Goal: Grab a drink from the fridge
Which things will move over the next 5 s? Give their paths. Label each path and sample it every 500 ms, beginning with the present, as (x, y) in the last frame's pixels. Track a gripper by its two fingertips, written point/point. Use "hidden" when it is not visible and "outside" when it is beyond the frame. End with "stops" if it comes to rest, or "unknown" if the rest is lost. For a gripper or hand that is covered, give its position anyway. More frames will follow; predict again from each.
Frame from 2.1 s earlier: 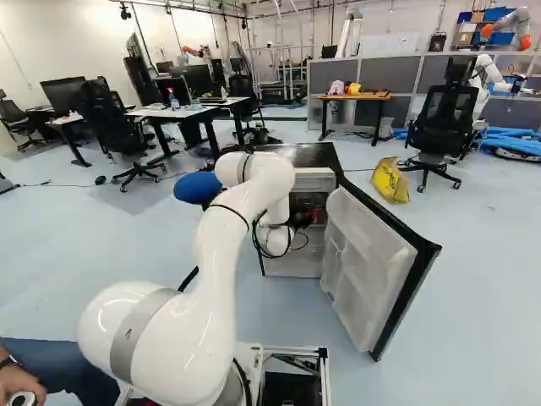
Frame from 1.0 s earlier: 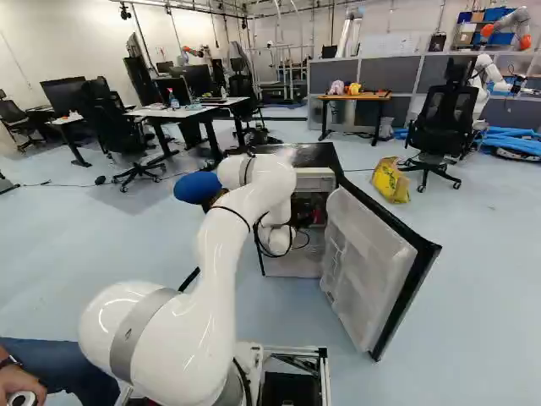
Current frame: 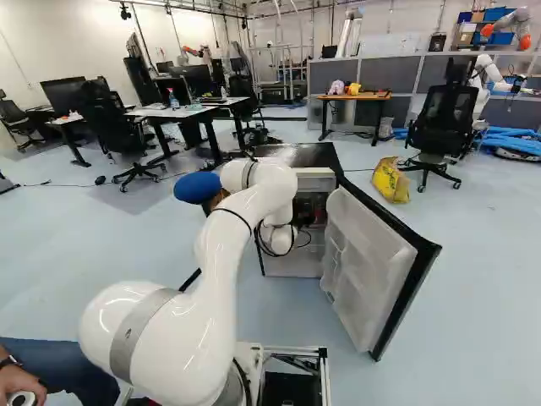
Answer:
red soda can: (314, 215) (314, 215) (314, 215) (314, 215) (312, 214) (309, 213) (304, 214) (297, 214) (290, 214) (280, 213) (270, 212)
robot gripper: (302, 210)/(322, 213) (303, 210)/(323, 213) (304, 210)/(324, 213) (308, 211)/(320, 213) (307, 211)/(318, 213) (303, 212)/(315, 213) (298, 212)/(311, 214) (290, 212)/(304, 214) (283, 212)/(297, 214) (272, 211)/(288, 213) (262, 210)/(280, 211)

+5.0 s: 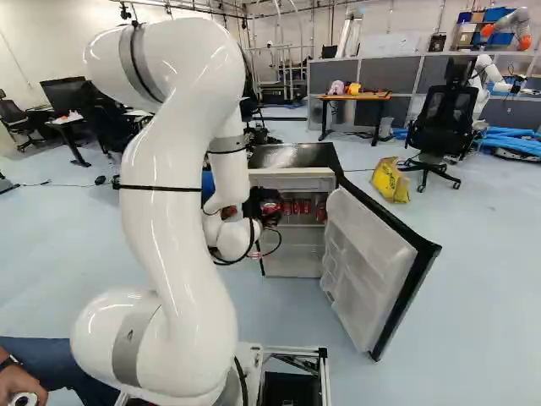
red soda can: (270, 212) (262, 210) (260, 206) (259, 200) (259, 193) (259, 186) (261, 179) (263, 172) (265, 166) (267, 160) (268, 154)
robot gripper: (262, 210)/(280, 211) (254, 207)/(272, 209) (251, 204)/(270, 206) (250, 198)/(270, 200) (250, 191)/(270, 192) (250, 183)/(270, 185) (252, 176)/(272, 178) (254, 170)/(273, 172) (257, 164)/(275, 166) (259, 158)/(276, 160) (261, 153)/(278, 154)

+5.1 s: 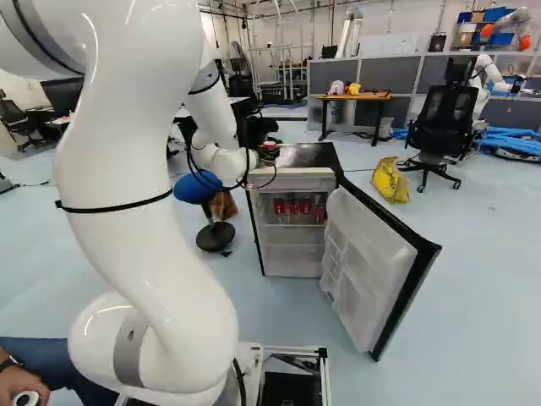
red soda can: (269, 153) (271, 151) (273, 149) (275, 148) stops
robot gripper: (261, 151)/(278, 153) (263, 149)/(280, 150) (265, 146)/(282, 147) (268, 145)/(285, 146) (270, 144)/(286, 145) (272, 144)/(286, 145) (269, 144)/(290, 145) (264, 144)/(293, 146) (263, 145)/(294, 147) (264, 144)/(296, 145) (269, 145)/(303, 147)

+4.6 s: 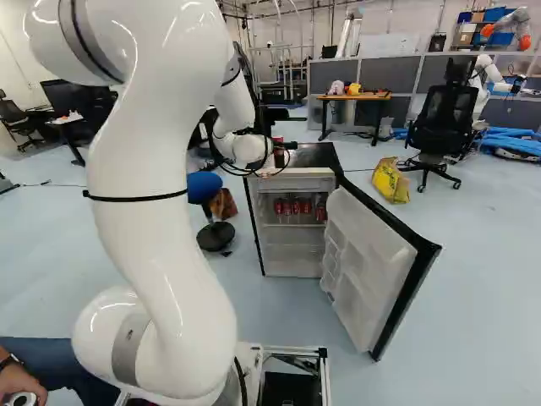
robot gripper: (265, 144)/(298, 145) (270, 145)/(305, 147) (276, 146)/(312, 149) (284, 149)/(322, 153) (293, 152)/(331, 157) (310, 158)/(348, 165) (326, 162)/(364, 171) (340, 164)/(378, 176) (349, 167)/(392, 181) (357, 172)/(405, 188) (368, 177)/(415, 196)

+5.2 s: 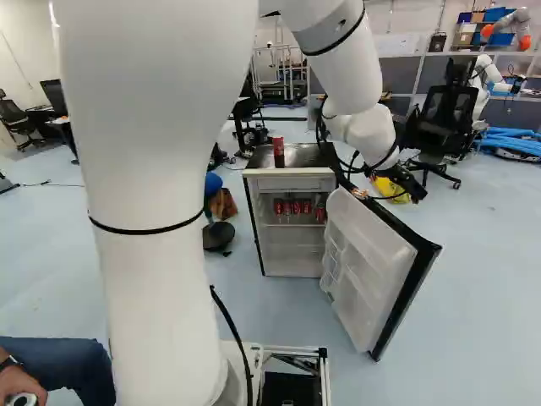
black mini fridge door with white lining: (374, 263) (374, 263) (374, 263) (374, 263) (374, 263) (374, 263) (374, 263) (374, 263) (374, 264) (368, 266) (355, 268)
robot gripper: (373, 178)/(418, 200) (382, 181)/(423, 207) (384, 179)/(423, 211) (383, 179)/(418, 214) (382, 179)/(413, 218) (381, 182)/(410, 223) (379, 184)/(408, 226) (376, 187)/(406, 228) (372, 189)/(403, 231) (366, 194)/(397, 234) (360, 200)/(389, 238)

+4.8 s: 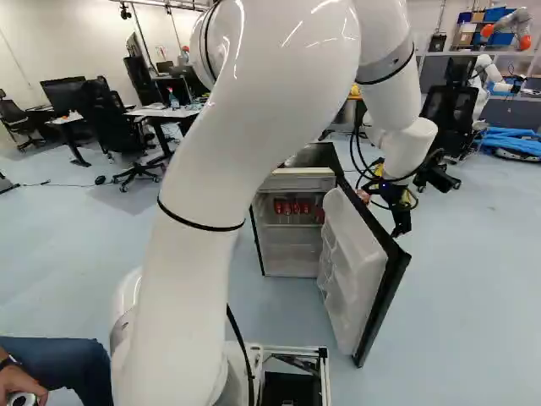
black mini fridge door with white lining: (361, 267) (345, 269) (328, 267) (314, 264) (305, 260) (298, 255) (294, 249) (293, 243) (292, 238) (292, 234) (292, 231)
robot gripper: (363, 198)/(392, 236) (355, 204)/(383, 240) (346, 208)/(373, 243) (335, 210)/(361, 244) (322, 212)/(349, 243) (309, 213)/(335, 242) (296, 211)/(324, 238) (284, 208)/(312, 231) (275, 203)/(303, 224) (268, 199)/(296, 216) (263, 196)/(291, 210)

